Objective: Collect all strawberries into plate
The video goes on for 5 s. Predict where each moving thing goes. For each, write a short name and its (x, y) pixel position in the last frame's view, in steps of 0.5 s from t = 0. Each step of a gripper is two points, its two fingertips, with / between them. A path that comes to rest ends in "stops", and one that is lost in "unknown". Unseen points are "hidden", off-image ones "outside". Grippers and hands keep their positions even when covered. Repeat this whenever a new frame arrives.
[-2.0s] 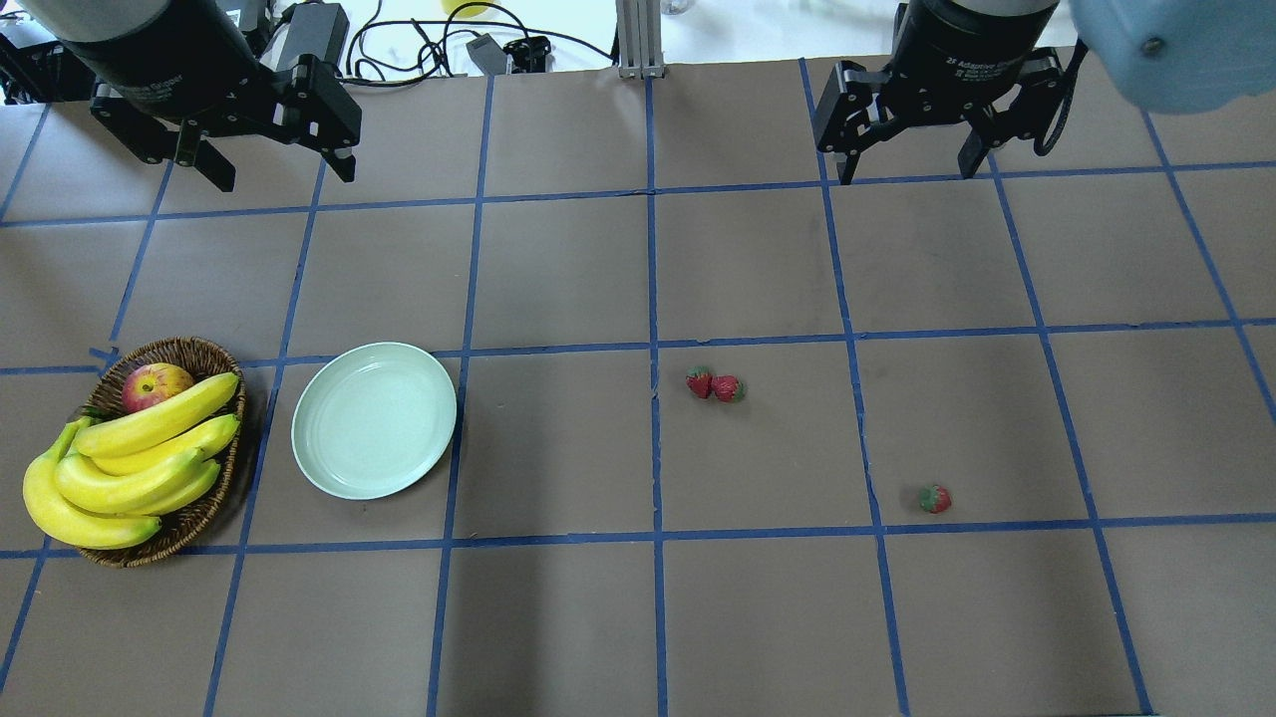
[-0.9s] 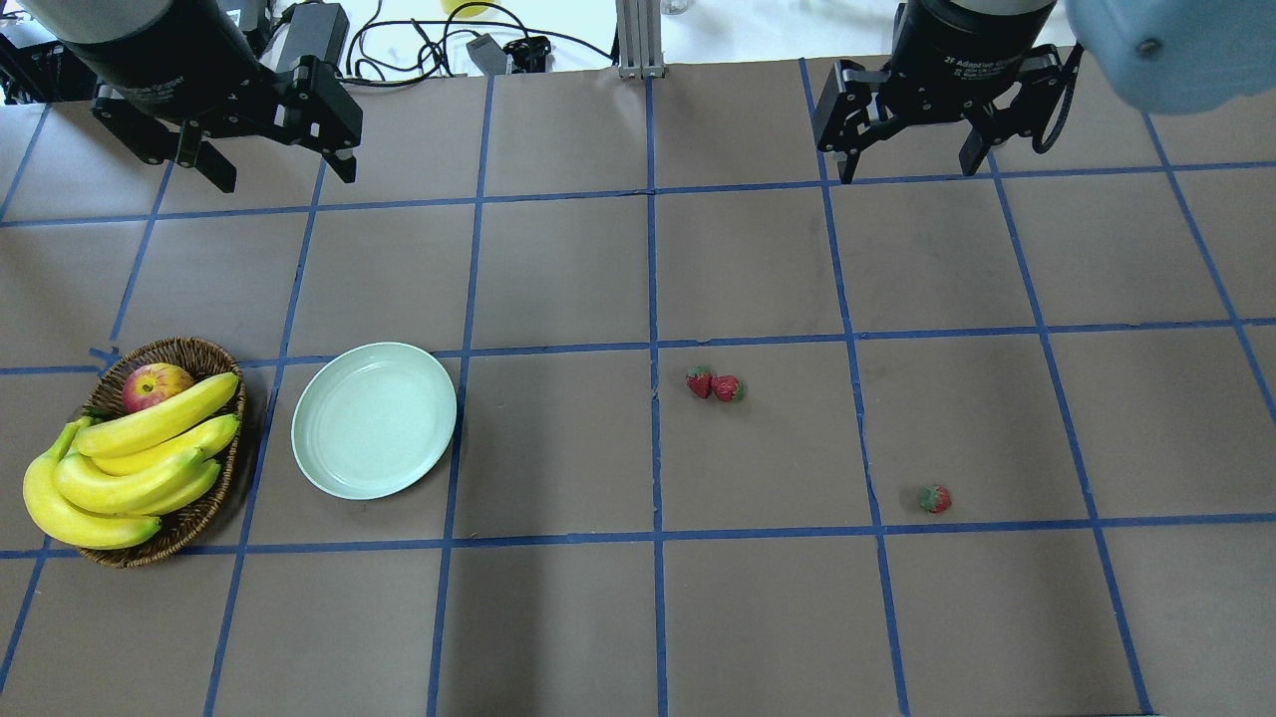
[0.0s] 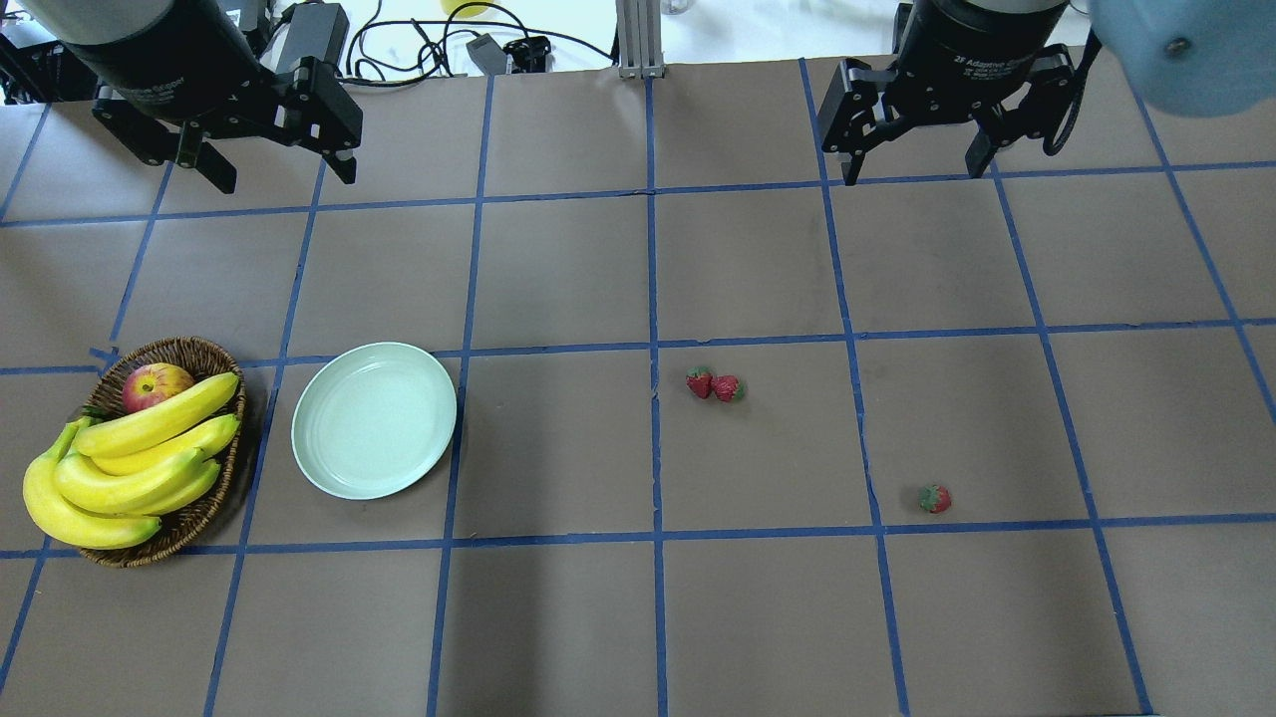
robot's right gripper: (851, 176)/(966, 170) (850, 177)/(965, 171) (848, 174)/(962, 169) (847, 175)/(961, 169) (848, 177)/(962, 172) (846, 178)/(960, 173) (792, 195)/(890, 191) (697, 293)/(775, 281) (679, 352)/(747, 338) (666, 378)/(725, 362) (678, 391)/(715, 380)

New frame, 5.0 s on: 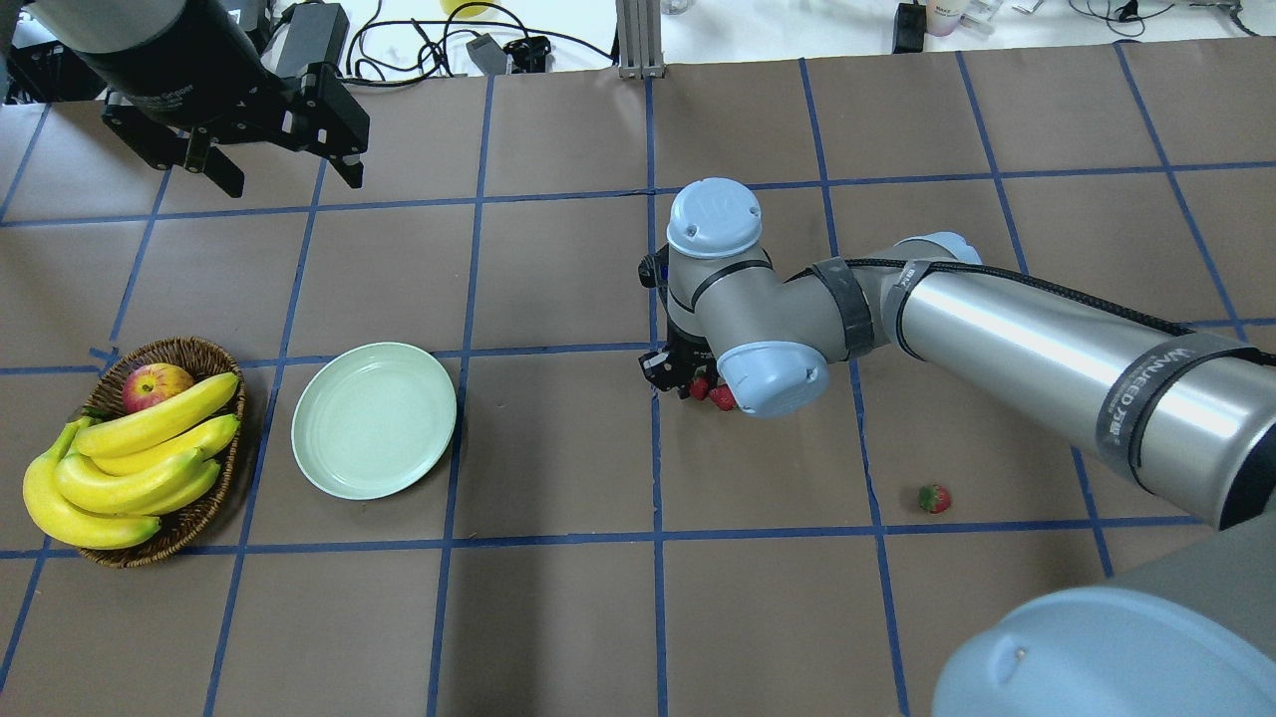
red strawberry: (698, 386) (670, 377) (605, 394) (592, 408) stops
red strawberry: (726, 396) (728, 400) hidden hidden (728, 400) (728, 400) (728, 400) (718, 387) (639, 378) (618, 396) (622, 396)
robot's left gripper: (246, 189)/(355, 178) (245, 188)/(354, 178) (245, 187)/(354, 177) (244, 186)/(354, 176) (244, 187)/(354, 176) (243, 185)/(353, 174) (271, 202)/(376, 189) (276, 205)/(381, 191) stops
robot's right gripper: (680, 390)/(712, 381) (655, 377)/(679, 373) (581, 403)/(606, 400) (565, 398)/(617, 392) (664, 358)/(737, 348) (699, 389)/(768, 384) (700, 406)/(758, 402) (704, 393)/(734, 392) (613, 384)/(643, 385) (590, 391)/(647, 392) (667, 375)/(744, 369)

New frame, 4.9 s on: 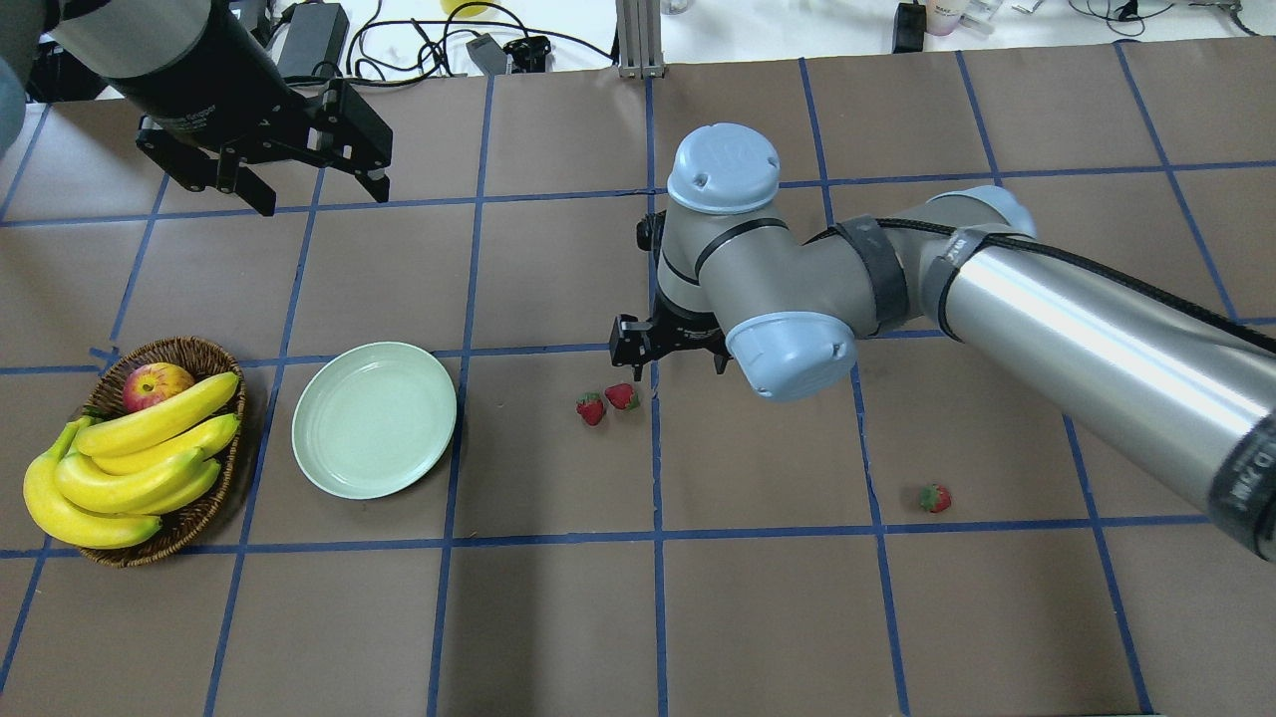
red strawberry: (590, 410) (590, 410) (590, 410) (590, 410) (592, 413) (592, 414) (592, 414) (590, 413) (582, 402) (530, 374) (419, 360)
red strawberry: (933, 498) (933, 498) (933, 498) (933, 498) (929, 455) (908, 429) (900, 428) (901, 428) (900, 428) (869, 412) (787, 366)
robot's left gripper: (278, 208)/(382, 194) (288, 203)/(389, 190) (376, 254)/(463, 242) (476, 338)/(541, 331) (533, 379)/(588, 376) (560, 401)/(616, 401) (563, 408)/(615, 409) (568, 412)/(606, 414) (576, 406)/(598, 408) (526, 367)/(548, 368) (402, 349)/(425, 350)
robot's right gripper: (642, 373)/(718, 368) (797, 410)/(876, 401) (900, 479)/(974, 468) (904, 503)/(971, 494) (930, 497)/(945, 495) (928, 445)/(934, 444) (897, 437)/(924, 434) (870, 420)/(929, 414) (876, 435)/(912, 430) (880, 425)/(905, 422) (800, 368)/(827, 367)

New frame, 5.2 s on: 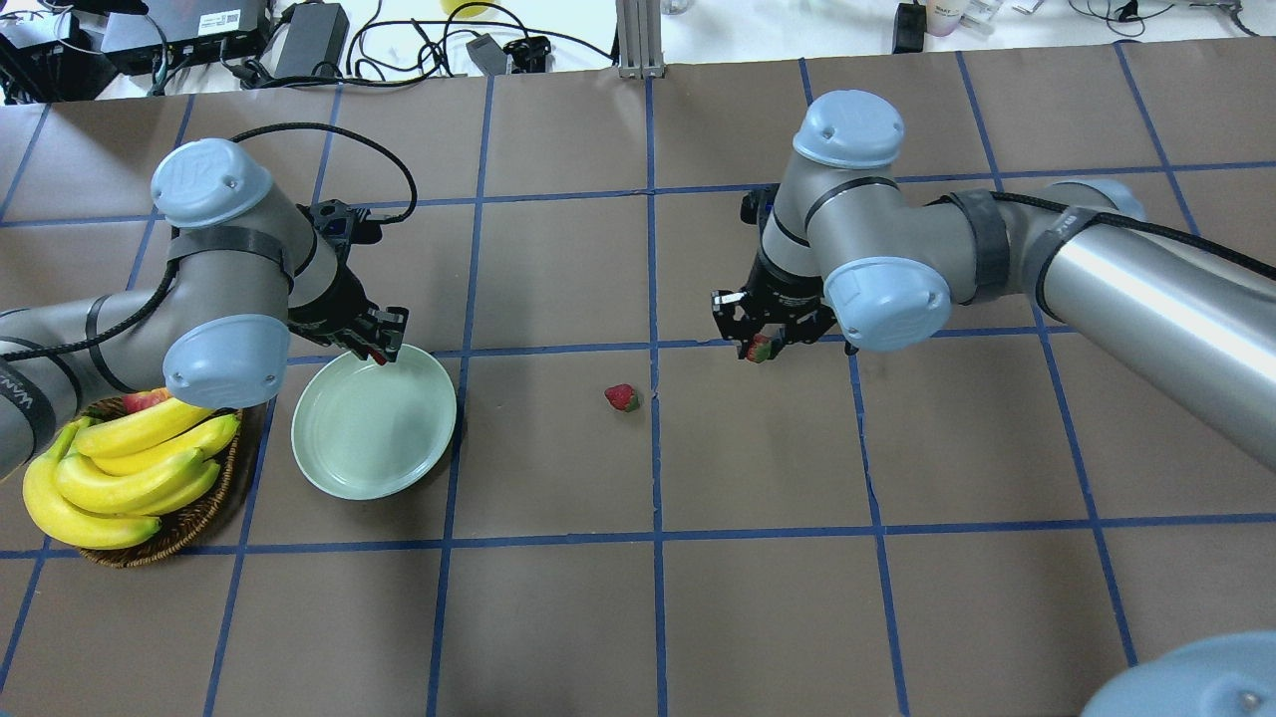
red strawberry: (377, 354) (343, 388) (343, 402) hidden (367, 380) stops
red strawberry: (756, 349) (625, 336) (571, 364) (561, 380) (564, 379) (564, 378) (564, 378) (564, 378) (559, 375) (532, 360) (421, 356)
robot's left gripper: (372, 355)/(395, 356) (336, 391)/(359, 393) (319, 400)/(354, 402) (288, 383)/(356, 387) (317, 361)/(387, 362) (422, 341)/(492, 328) (511, 363)/(578, 344) (534, 376)/(594, 360) (556, 373)/(584, 368) (542, 360)/(565, 357) (406, 337)/(430, 340)
robot's right gripper: (743, 351)/(770, 353) (607, 336)/(633, 340) (557, 365)/(584, 368) (546, 353)/(618, 358) (629, 291)/(718, 286) (749, 234)/(853, 223) (828, 207)/(936, 193) stops

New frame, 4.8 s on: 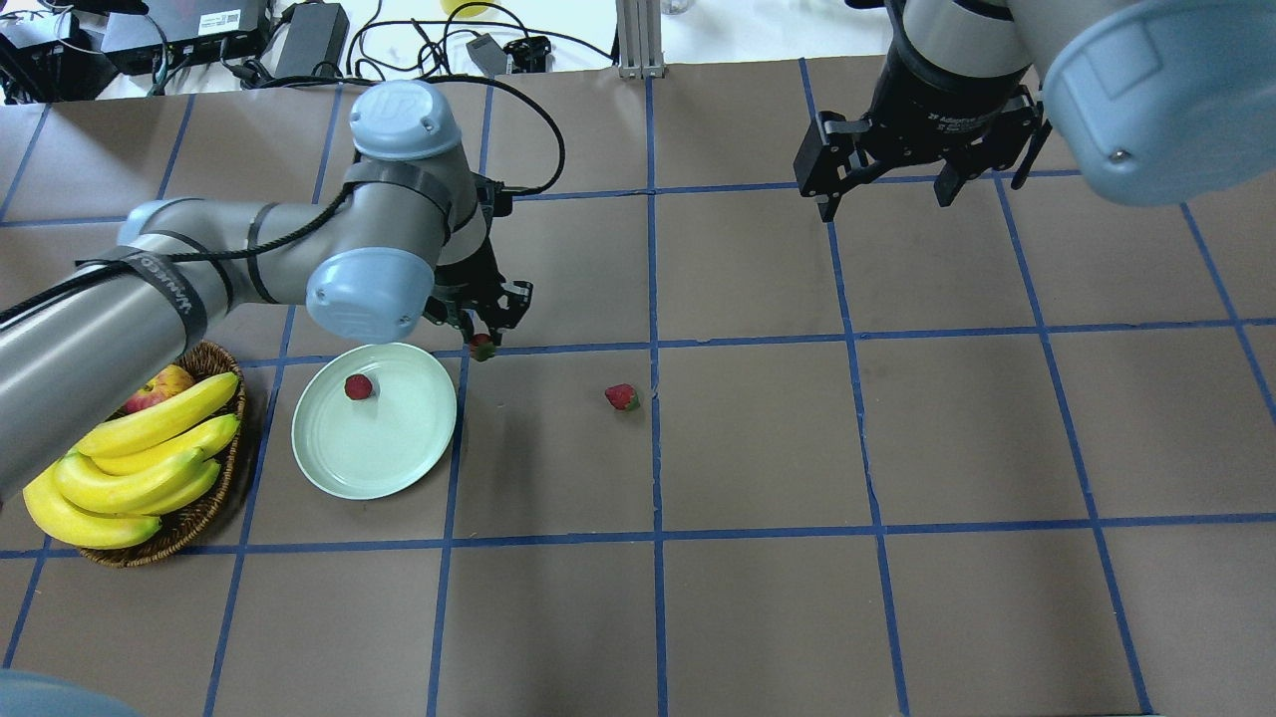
red strawberry: (622, 396) (622, 396) (622, 396) (622, 396) (622, 396) (626, 397) (632, 398) (636, 398) (627, 397) (617, 377) (557, 334)
red strawberry: (481, 347) (371, 370) (358, 406) (358, 413) (371, 409) stops
robot's left gripper: (475, 340)/(499, 340) (366, 363)/(389, 367) (357, 396)/(385, 401) (369, 379)/(434, 384) (483, 384)/(555, 376) (549, 402)/(616, 385) (578, 402)/(646, 382) (589, 408)/(656, 389) (603, 412)/(651, 399) (621, 406)/(646, 399) (565, 346)/(592, 342)

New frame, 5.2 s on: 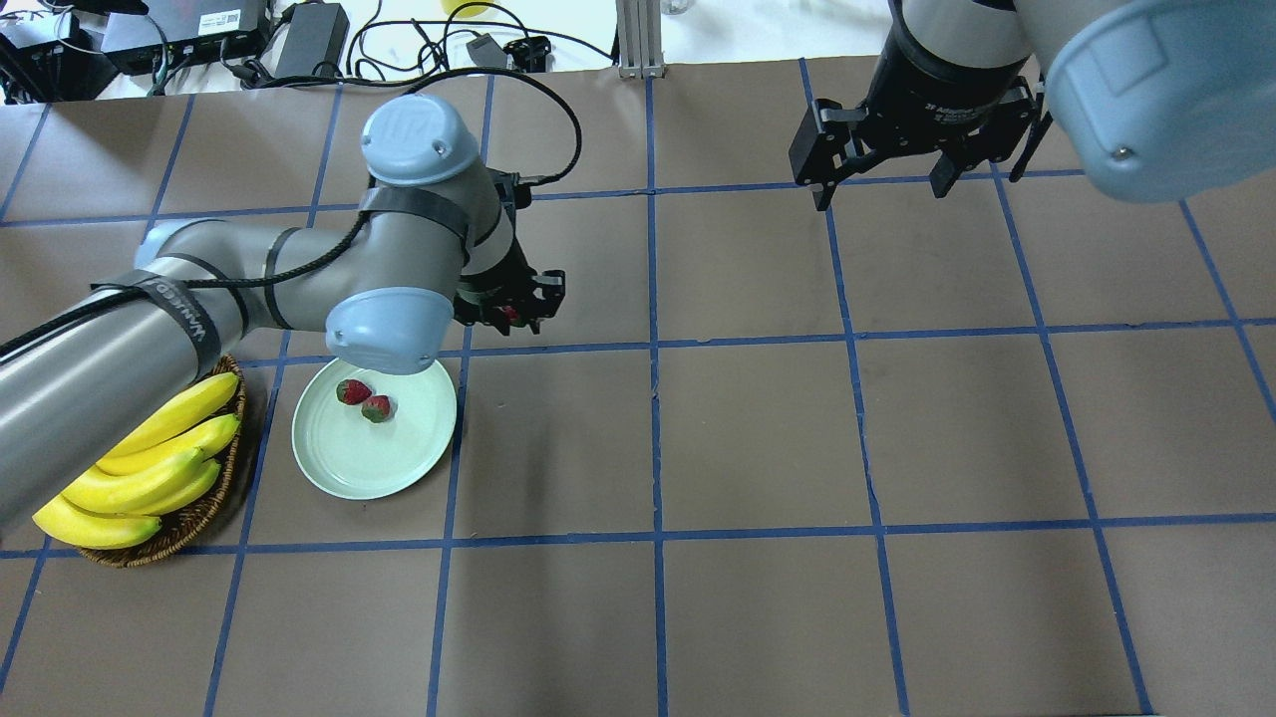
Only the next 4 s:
red strawberry: (510, 313) (450, 339) (389, 366) (393, 379) (399, 374) stops
robot's left gripper: (506, 329)/(532, 326) (388, 337)/(414, 337) (380, 383)/(405, 383) (351, 364)/(410, 365) (285, 277)/(370, 280) (276, 228)/(375, 239) (274, 217)/(377, 230) stops

